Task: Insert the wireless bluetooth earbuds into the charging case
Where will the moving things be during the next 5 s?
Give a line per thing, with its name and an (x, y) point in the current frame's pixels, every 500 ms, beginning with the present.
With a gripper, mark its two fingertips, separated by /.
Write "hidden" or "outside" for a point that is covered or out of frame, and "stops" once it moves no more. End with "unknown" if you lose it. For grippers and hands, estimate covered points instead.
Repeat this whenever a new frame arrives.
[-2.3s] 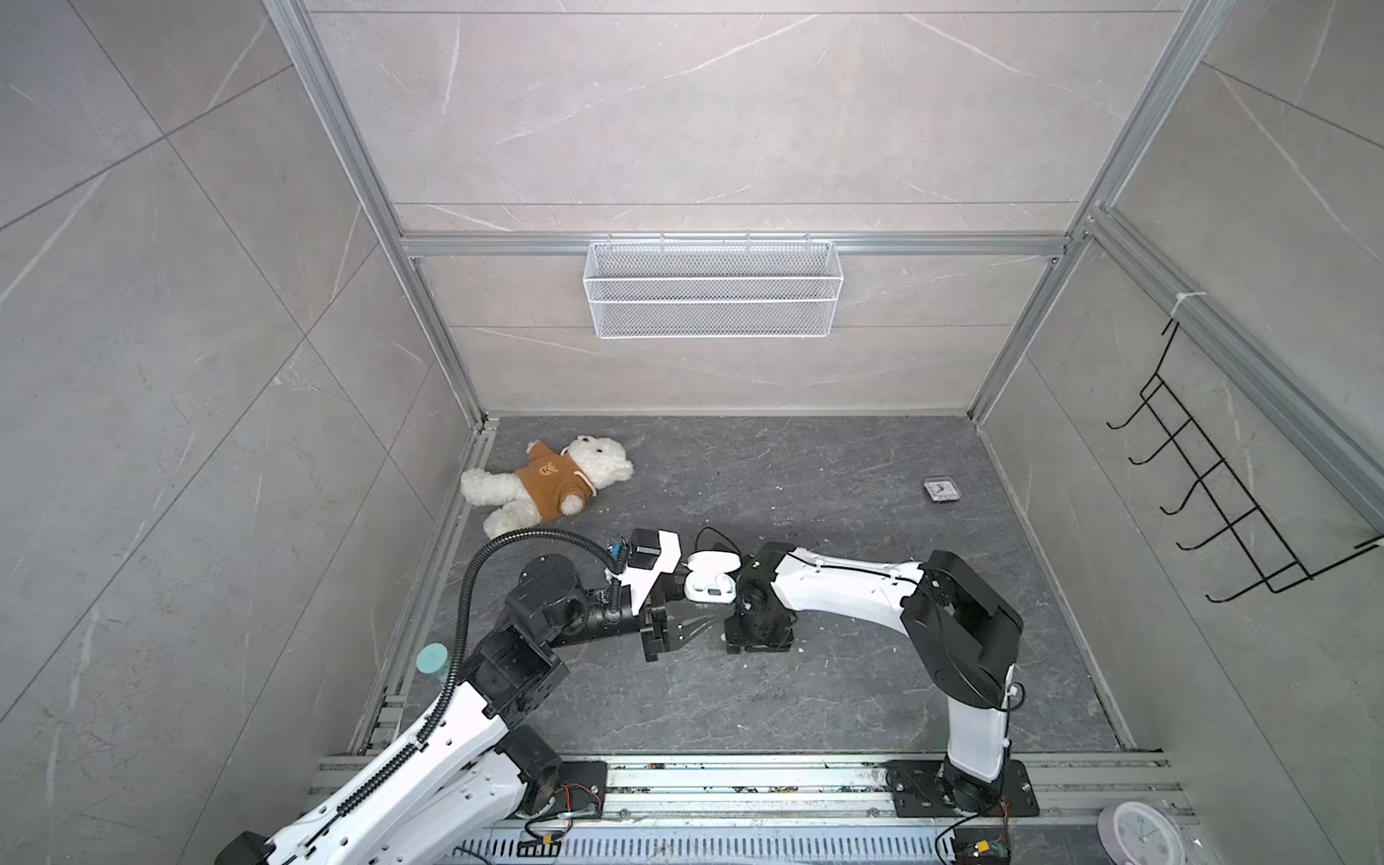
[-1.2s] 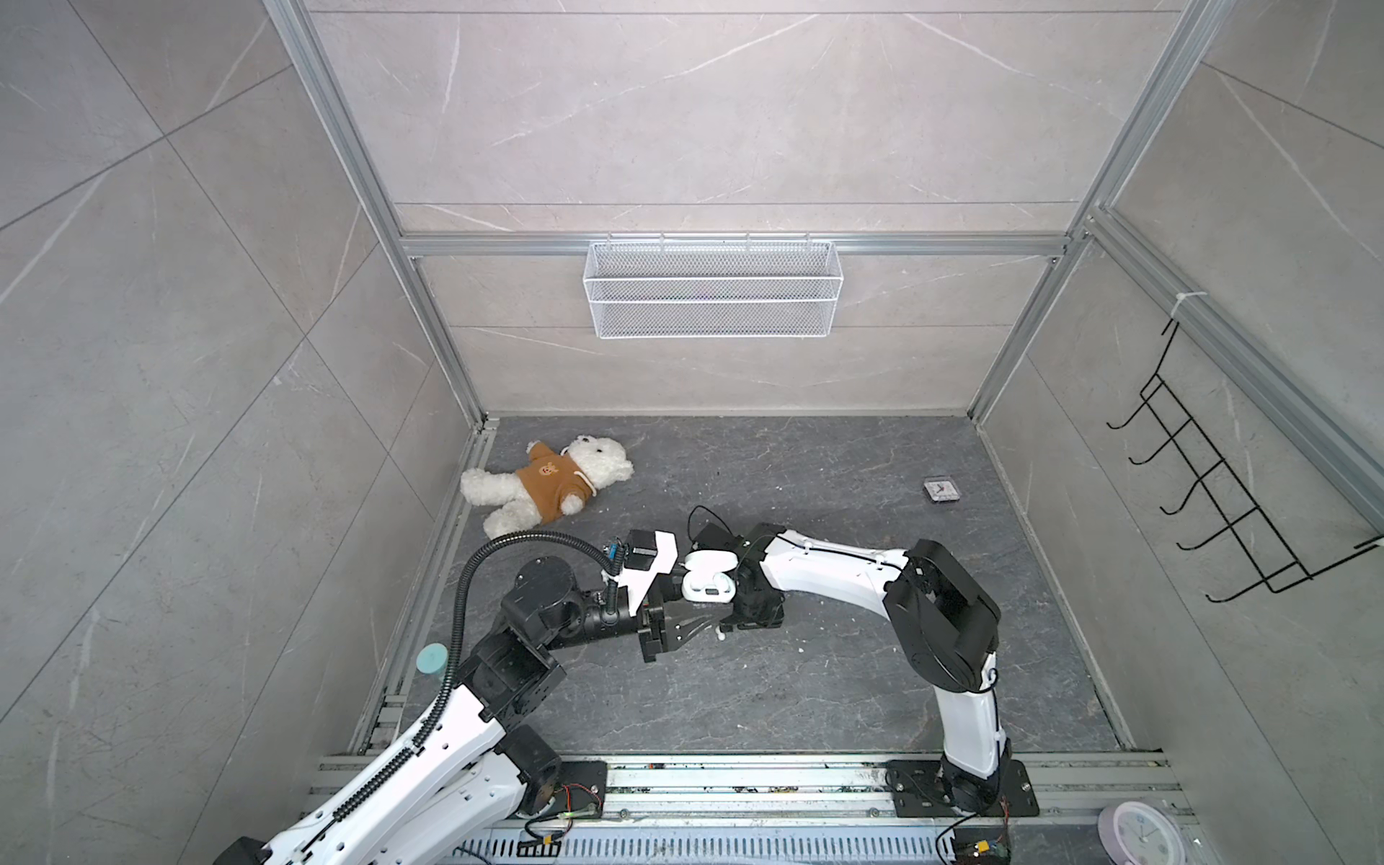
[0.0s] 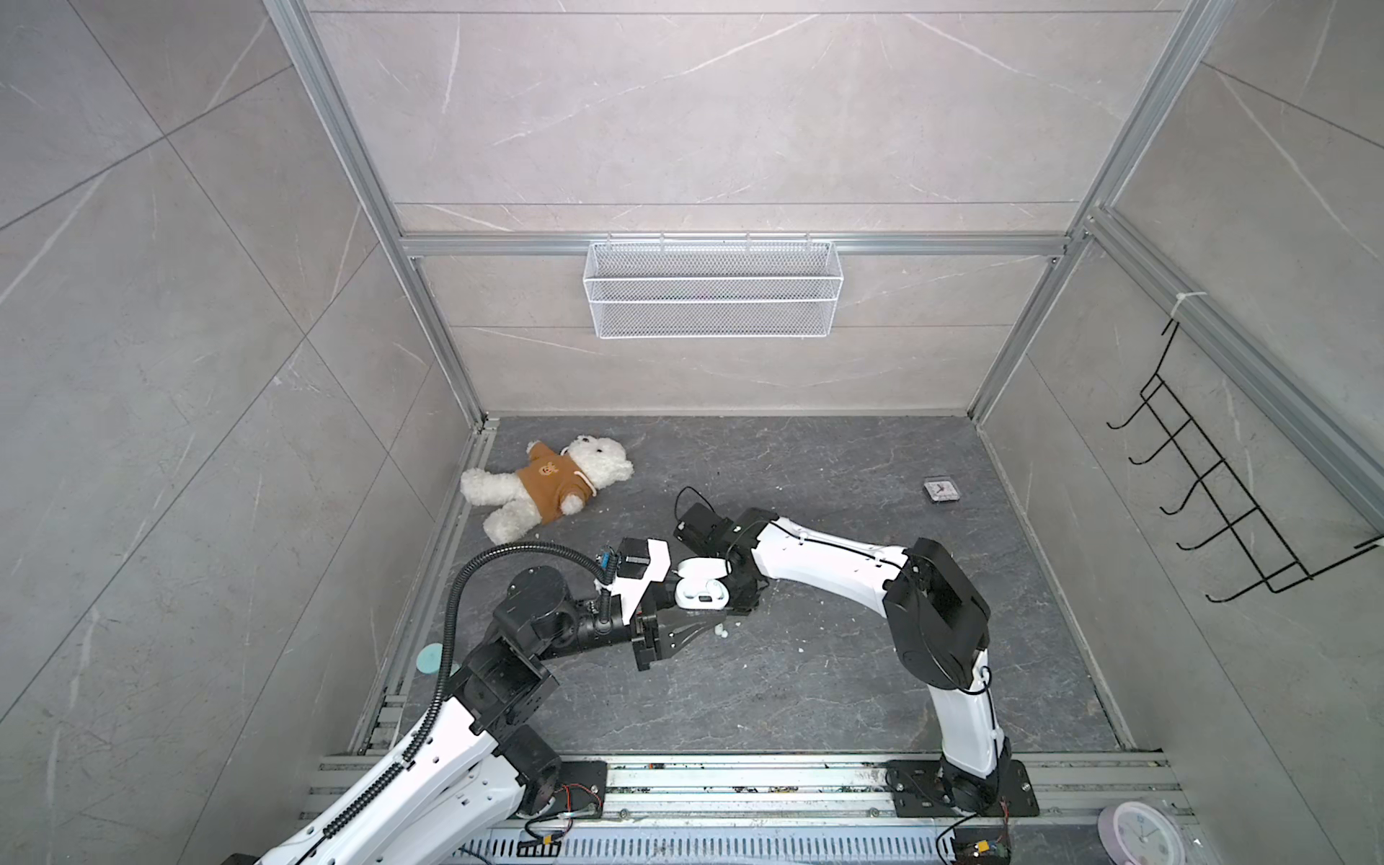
white charging case: (701, 582) (701, 583) (700, 585) (699, 586) hidden hidden hidden hidden hidden hidden (900, 580)
mint green charging case: hidden hidden hidden hidden hidden (722, 580) (739, 569) (745, 563) (754, 558) stops
mint green earbud: (720, 629) (720, 631) (720, 632) (725, 633) (748, 630) (772, 627) (797, 653) (807, 662) stops
left gripper: (714, 590)/(718, 618) (712, 592)/(717, 620) (712, 593)/(716, 621) (713, 594)/(718, 621) (723, 588)/(728, 615) (733, 582)/(737, 608) (749, 571)/(754, 597) (756, 565)/(764, 590) (765, 562)/(774, 584) stops
right gripper: (720, 608)/(733, 612) (720, 616)/(732, 620) (720, 621)/(731, 626) (724, 622)/(735, 627) (744, 620)/(756, 625) (763, 618)/(776, 623) (788, 646)/(803, 650) (801, 642)/(813, 648) (797, 593)/(801, 600) (787, 559)/(787, 567) (778, 544)/(778, 553)

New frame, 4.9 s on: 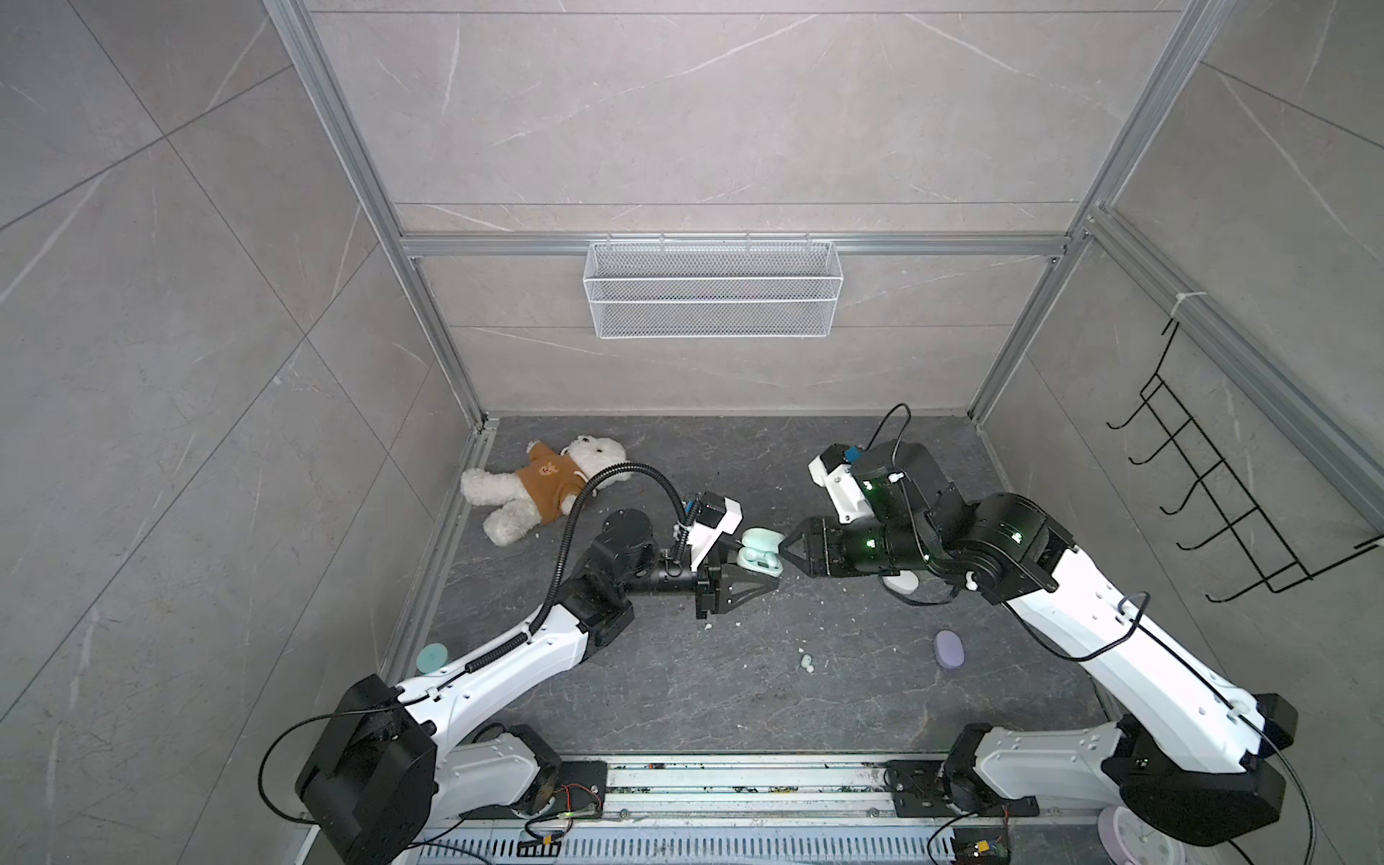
mint green earbud: (807, 662) (807, 662) (807, 662) (807, 662) (807, 662) (807, 662) (807, 662) (807, 662) (808, 643) (804, 595) (787, 547)
left gripper: (770, 560)/(778, 584) (768, 558)/(776, 582) (763, 558)/(772, 582) (758, 564)/(766, 589) (751, 571)/(758, 596) (747, 571)/(755, 595) (746, 571)/(752, 595) (746, 571)/(752, 595) (750, 569)/(757, 593) (761, 561)/(768, 585) (772, 548)/(780, 570)
right gripper: (778, 545)/(778, 554) (774, 541)/(776, 549) (781, 545)/(781, 551) (811, 599)/(816, 606) (801, 647)/(813, 654) (798, 654)/(813, 663) (799, 656)/(813, 664) (801, 658)/(813, 664) (804, 638)/(814, 644) (801, 587)/(808, 595) (786, 542)/(790, 549)

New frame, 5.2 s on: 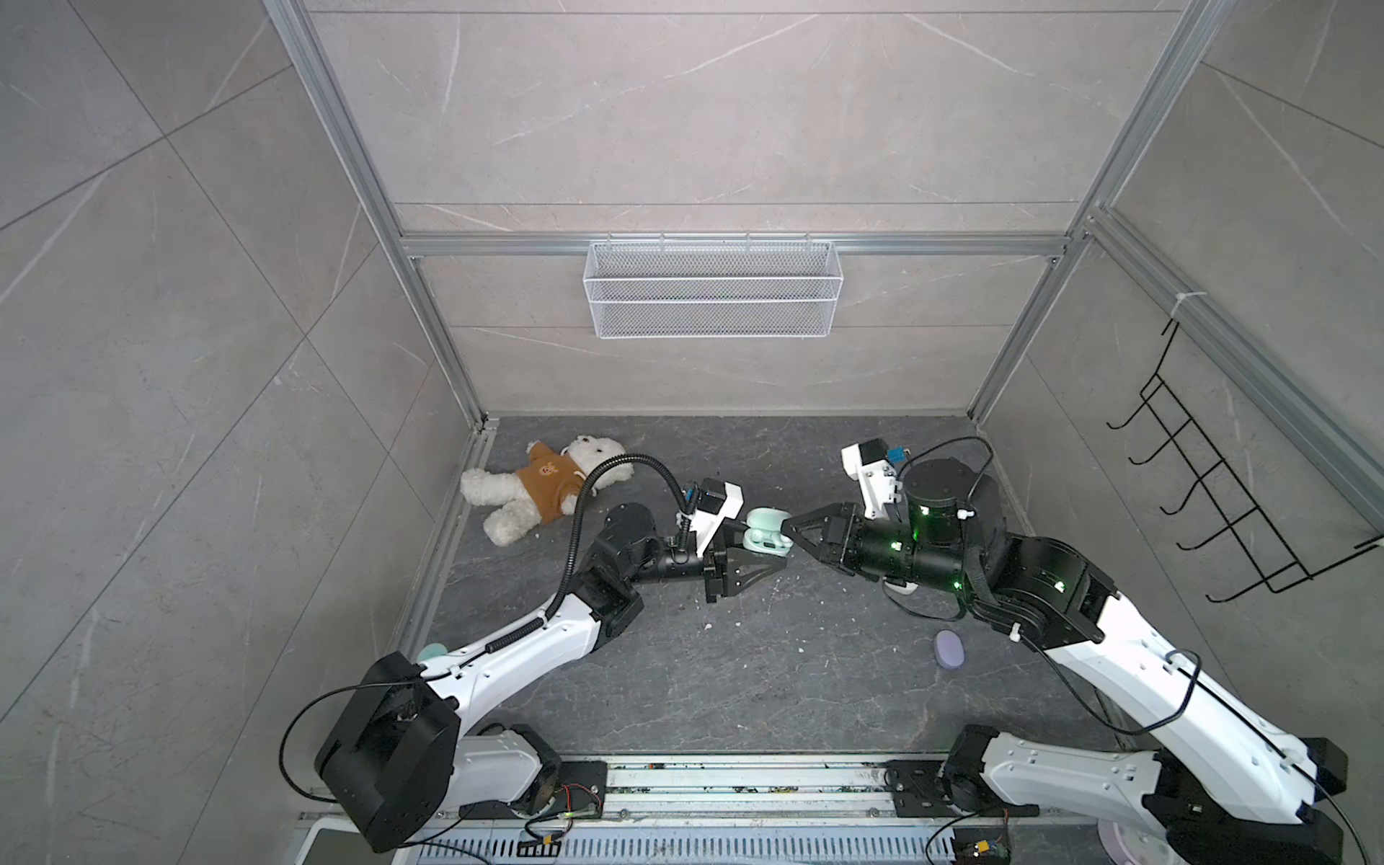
mint green charging case: (765, 532) (765, 532) (765, 532) (765, 532) (765, 534) (764, 534) (765, 534) (768, 534) (765, 541) (764, 551) (772, 564)
right gripper: (781, 523)/(783, 530) (761, 517)/(763, 523) (751, 517)/(753, 523) (748, 519)/(750, 525) (750, 521)/(752, 528) (754, 526)/(756, 533) (761, 532)/(763, 538) (790, 493)/(792, 500) (764, 510)/(771, 522) (755, 536)/(776, 556) (753, 551)/(787, 572)

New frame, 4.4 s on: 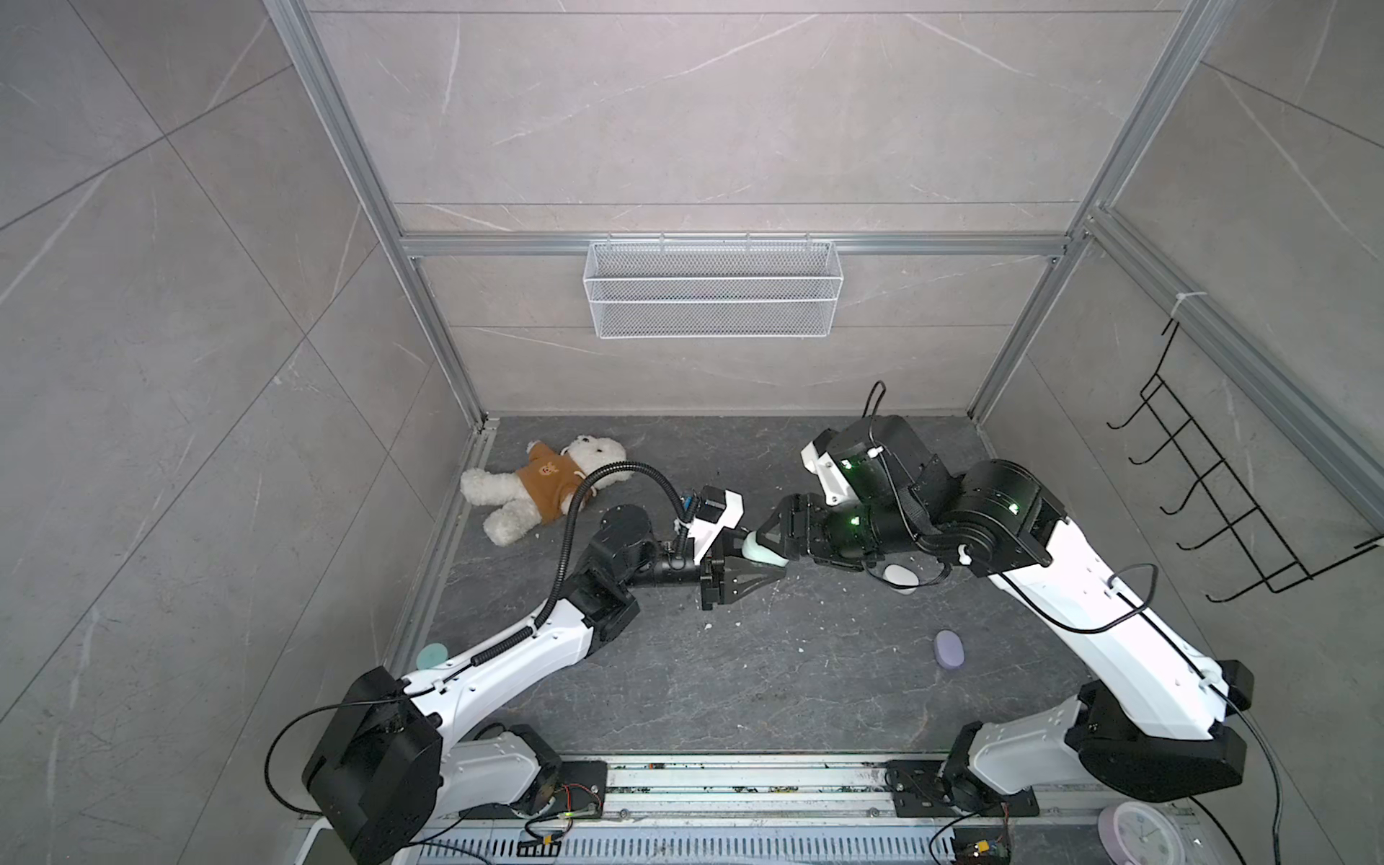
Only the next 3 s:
mint green charging case: (763, 549) (768, 558) (788, 586) (808, 614) (818, 634) stops
left gripper: (774, 554)/(785, 573) (772, 558)/(785, 580) (764, 574)/(769, 590) (755, 590)/(753, 601) (738, 587)/(733, 596) (683, 558)/(679, 576) (634, 543)/(629, 571)
right gripper: (757, 534)/(774, 554) (748, 545)/(783, 567) (770, 576)/(802, 593) (792, 606)/(821, 620) (802, 629)/(832, 640) (809, 604)/(827, 623) (824, 562)/(822, 590)

